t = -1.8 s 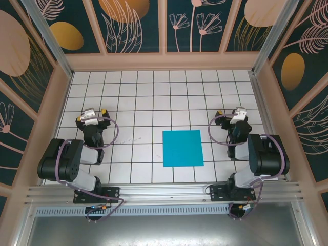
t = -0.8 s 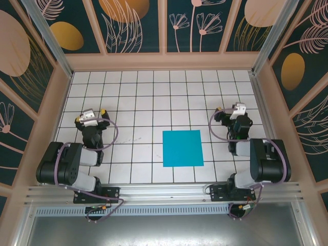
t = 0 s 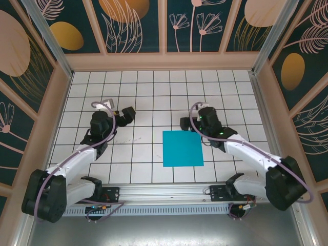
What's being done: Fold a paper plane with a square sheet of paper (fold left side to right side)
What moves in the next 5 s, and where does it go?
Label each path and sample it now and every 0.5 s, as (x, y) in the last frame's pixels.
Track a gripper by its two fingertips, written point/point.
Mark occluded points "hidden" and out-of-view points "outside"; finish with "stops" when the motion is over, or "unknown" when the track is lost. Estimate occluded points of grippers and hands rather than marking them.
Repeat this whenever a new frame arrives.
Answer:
blue square sheet of paper: (183, 148) (183, 148) (176, 139) (171, 131) (169, 128) (169, 128) (167, 130) (167, 131) (173, 125) (184, 114) (180, 109)
robot's left gripper: (118, 111)/(132, 108) (129, 122)/(141, 119) (128, 123)/(140, 119) (130, 124)/(141, 120) (146, 130)/(152, 127) (152, 134)/(158, 132) (153, 135)/(158, 133) (153, 135)/(157, 133) (147, 122)/(154, 120) (136, 102)/(147, 105) (151, 100)/(156, 111)
robot's right gripper: (184, 120)/(201, 119) (172, 145)/(188, 140) (166, 137)/(182, 132) (159, 124)/(175, 120) (172, 111)/(189, 109) (170, 116)/(186, 114) (167, 120)/(182, 117) (166, 124)/(177, 122) (168, 122)/(174, 122) (184, 102)/(187, 100) (176, 102)/(177, 99)

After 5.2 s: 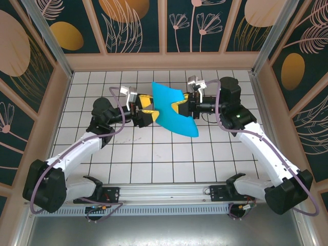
blue square sheet of paper: (173, 110) (173, 109) (172, 116) (166, 123) (165, 121) (168, 121) (170, 124) stops
robot's left gripper: (155, 100)/(158, 112) (158, 108)/(158, 109) (158, 115)/(158, 115) (154, 121)/(154, 121) (153, 119)/(154, 119) (154, 118)/(159, 118) (163, 114)/(169, 112) stops
robot's right gripper: (172, 105)/(173, 102) (177, 102)/(179, 98) (188, 100)/(201, 98) (184, 117)/(185, 117) (176, 121)/(176, 121) (175, 121)/(175, 121) (174, 128)/(174, 128) (175, 130)/(175, 130) (179, 118)/(184, 120) (181, 129)/(186, 131) (176, 120)/(181, 121)

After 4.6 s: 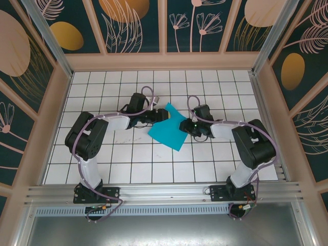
blue square sheet of paper: (170, 128) (170, 125) (171, 123) (171, 123) (172, 123) (172, 123) (172, 123) (173, 123) (174, 124) stops
robot's left gripper: (164, 118)/(170, 116) (163, 116)/(169, 114) (164, 118)/(170, 116) (167, 116)/(171, 114) (168, 116)/(170, 115) (168, 116)/(170, 115) (169, 116)/(169, 115) (162, 111)/(167, 110) (165, 117)/(171, 116) (167, 120)/(171, 119) (166, 120)/(172, 119)
robot's right gripper: (181, 128)/(185, 130) (175, 119)/(180, 120) (175, 119)/(180, 120) (175, 120)/(180, 120) (177, 113)/(183, 115) (173, 113)/(177, 116) (171, 114)/(172, 114) (177, 118)/(177, 118) (180, 121)/(181, 121) stops

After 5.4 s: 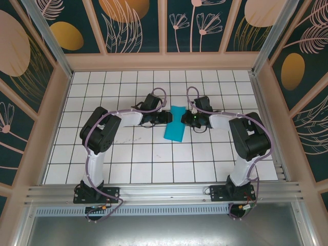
robot's right gripper: (182, 120)/(183, 121) (192, 113)/(201, 116) (195, 116)/(206, 122) (195, 116)/(205, 121) (194, 116)/(204, 122) (194, 116)/(204, 122) (194, 116)/(204, 122) (193, 118)/(203, 123) stops

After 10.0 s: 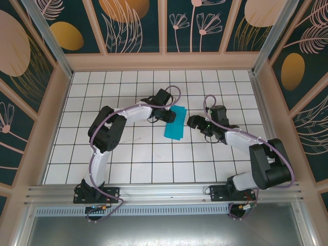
robot's right gripper: (189, 122)/(199, 127) (189, 122)/(199, 127) (189, 122)/(199, 127) (188, 122)/(198, 127) (187, 122)/(196, 127) (185, 120)/(192, 124) (184, 120)/(188, 123) (184, 120)/(188, 123) (184, 118)/(186, 119) (181, 119)/(182, 119) (181, 120)/(182, 120)

